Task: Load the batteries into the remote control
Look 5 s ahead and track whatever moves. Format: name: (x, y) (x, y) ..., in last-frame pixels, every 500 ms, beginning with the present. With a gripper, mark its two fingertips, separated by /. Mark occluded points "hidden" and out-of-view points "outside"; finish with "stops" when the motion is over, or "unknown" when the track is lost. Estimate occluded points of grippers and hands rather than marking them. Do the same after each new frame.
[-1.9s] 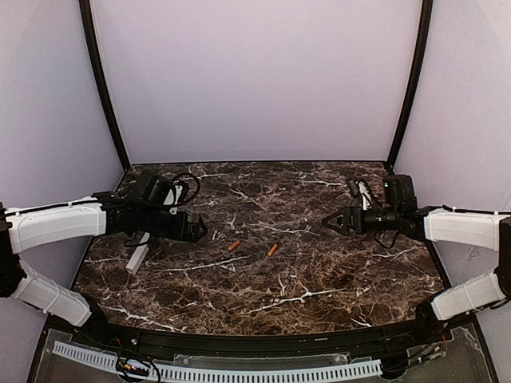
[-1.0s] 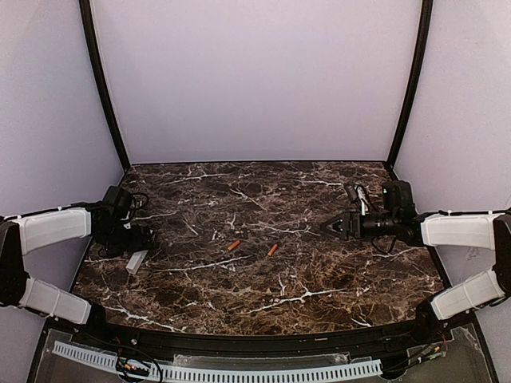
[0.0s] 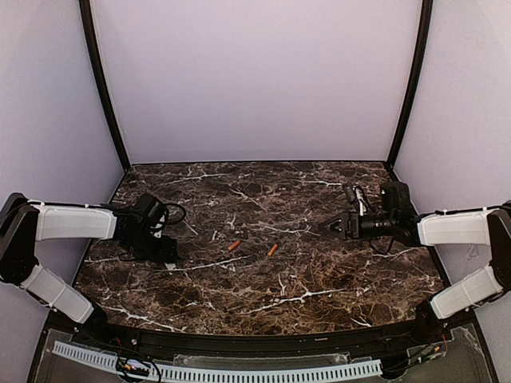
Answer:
white remote control: (164, 252) (157, 254) (154, 254) (154, 254) (153, 253) (207, 219) (245, 219) (257, 224) (263, 219) (275, 205) (286, 192)
white battery cover: (163, 251) (156, 252) (153, 252) (153, 252) (153, 251) (205, 217) (244, 217) (257, 221) (262, 216) (275, 201) (286, 188)
robot's left gripper: (154, 256)/(176, 257) (147, 257)/(165, 254) (149, 252)/(158, 251) (145, 254)/(161, 252) (151, 257)/(159, 257) (188, 218)/(196, 222) (239, 232)/(245, 242) (242, 229)/(248, 239) (239, 225)/(248, 241) (181, 178)/(213, 201) (220, 200)/(235, 198)
robot's right gripper: (319, 227)/(330, 227) (319, 227)/(330, 227) (318, 221)/(329, 223) (318, 219)/(328, 220) (317, 218)/(326, 221) (312, 205)/(317, 207) (285, 207)/(286, 205) (273, 223)/(274, 221) (271, 223)/(271, 222) (287, 199)/(288, 192) (306, 201)/(308, 189)

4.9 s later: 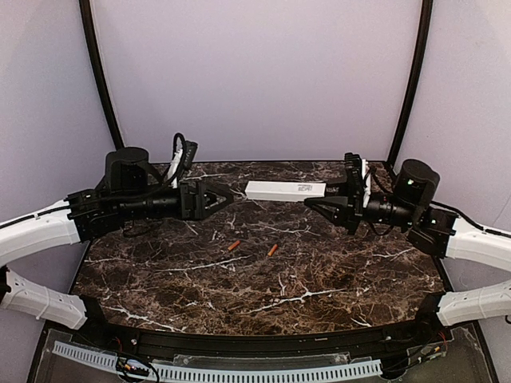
white remote control: (286, 192) (283, 193) (280, 193) (280, 192) (279, 195) (280, 198) (281, 197) (282, 203) (286, 215) (299, 208) (302, 210)
white battery cover: (286, 188) (283, 189) (280, 189) (280, 188) (279, 191) (280, 194) (280, 192) (270, 188) (237, 184) (215, 212) (222, 224)
robot's left gripper: (217, 199)/(233, 198) (245, 195)/(249, 187) (252, 196)/(255, 191) (250, 188)/(251, 182) (247, 195)/(250, 188) (242, 192)/(244, 188) (242, 187)/(243, 187) (233, 183)/(233, 182) (204, 181)/(204, 181) (193, 210)/(193, 210) (200, 224)/(201, 224)
robot's right gripper: (305, 201)/(307, 189) (302, 202)/(305, 190) (299, 205)/(301, 192) (300, 204)/(303, 191) (300, 206)/(303, 194) (300, 208)/(303, 196) (300, 208)/(303, 196) (299, 209)/(302, 197) (302, 224)/(306, 215) (314, 216)/(319, 207) (315, 219)/(320, 210)

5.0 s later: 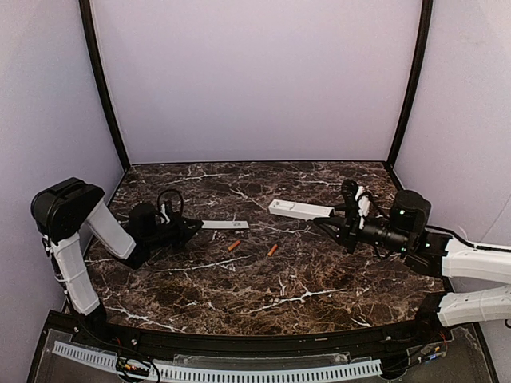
white remote control: (302, 211) (307, 205) (316, 196) (321, 196) (316, 202) (296, 219) (288, 232) (287, 235) (282, 239) (268, 247) (264, 260)
white battery cover: (223, 225) (275, 222) (314, 253) (323, 267) stops
orange battery: (272, 250) (272, 250) (272, 250) hidden hidden (265, 242) hidden hidden hidden hidden hidden
robot's left gripper: (202, 223)/(202, 223) (252, 216)/(252, 216) (296, 247)/(296, 247) (294, 258)/(301, 252) (256, 229)/(270, 215) (241, 191)/(255, 207) (260, 228)/(264, 252) (268, 239)/(269, 252) (264, 244)/(267, 255) (246, 253)/(254, 260) (250, 269)/(258, 275)
robot's right gripper: (315, 219)/(320, 211) (321, 214)/(326, 206) (331, 206)/(336, 198) (335, 207)/(340, 199) (335, 208)/(340, 199) (318, 224)/(318, 214) (309, 235)/(307, 226) (308, 239)/(305, 229) (313, 236)/(314, 202) (309, 218)/(327, 200) (312, 218)/(331, 207)

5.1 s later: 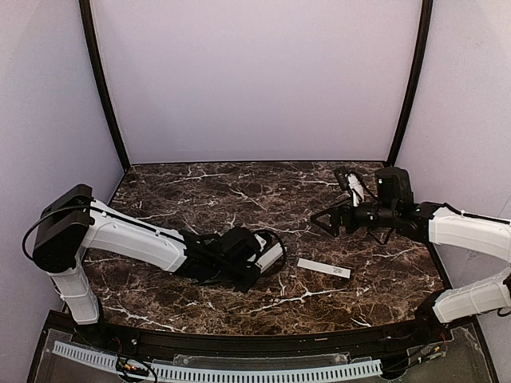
orange battery: hidden hidden hidden hidden (234, 245) (234, 245) hidden hidden hidden (241, 227) (252, 237)
robot's left gripper: (250, 269)/(258, 275) (256, 272)/(264, 278) (257, 264)/(276, 279) (225, 211)/(247, 219) (222, 231)/(234, 236) (235, 233)/(245, 238) (230, 242)/(237, 246) (232, 243)/(235, 246) (232, 240)/(234, 242) (242, 230)/(243, 234) (251, 236)/(252, 239)
robot's right gripper: (312, 218)/(330, 208) (312, 212)/(334, 208) (311, 212)/(333, 207) (305, 220)/(324, 212) (305, 225)/(322, 218) (306, 225)/(322, 217) (306, 225)/(322, 218) (308, 225)/(323, 218) (308, 224)/(324, 218) (306, 229)/(319, 225) (297, 240)/(305, 238)

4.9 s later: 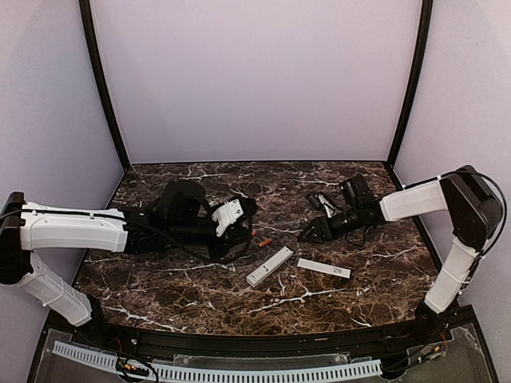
orange battery: (251, 235) (259, 257) (259, 259) (257, 261) (256, 263) (255, 265) (254, 266) (253, 268) hidden (252, 269) (252, 269)
robot's left gripper: (250, 234)/(251, 238) (258, 258)/(259, 260) (258, 261)/(260, 263) (260, 265)/(262, 267) (255, 264)/(257, 267) (254, 265)/(255, 268) (252, 264)/(255, 270) (249, 263)/(254, 272) (242, 248)/(256, 266) (229, 267)/(238, 286) (236, 266)/(245, 287)
robot's right gripper: (299, 239)/(307, 238) (288, 248)/(295, 246) (286, 250)/(291, 250) (286, 254)/(291, 253) (286, 254)/(290, 253) (286, 254)/(290, 253) (286, 254)/(290, 253) (286, 254)/(290, 253) (287, 250)/(293, 248) (276, 245)/(281, 244) (265, 255)/(269, 255)

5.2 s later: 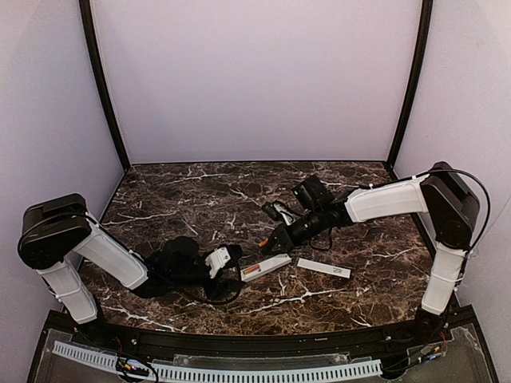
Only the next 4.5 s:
robot's right gripper: (263, 253)/(267, 253) (260, 257)/(263, 257) (258, 260)/(261, 259) (257, 263)/(260, 262) (257, 264)/(259, 264) (258, 264)/(258, 264) (257, 264)/(257, 264) (257, 265)/(257, 264) (255, 264)/(258, 262) (254, 254)/(260, 251)

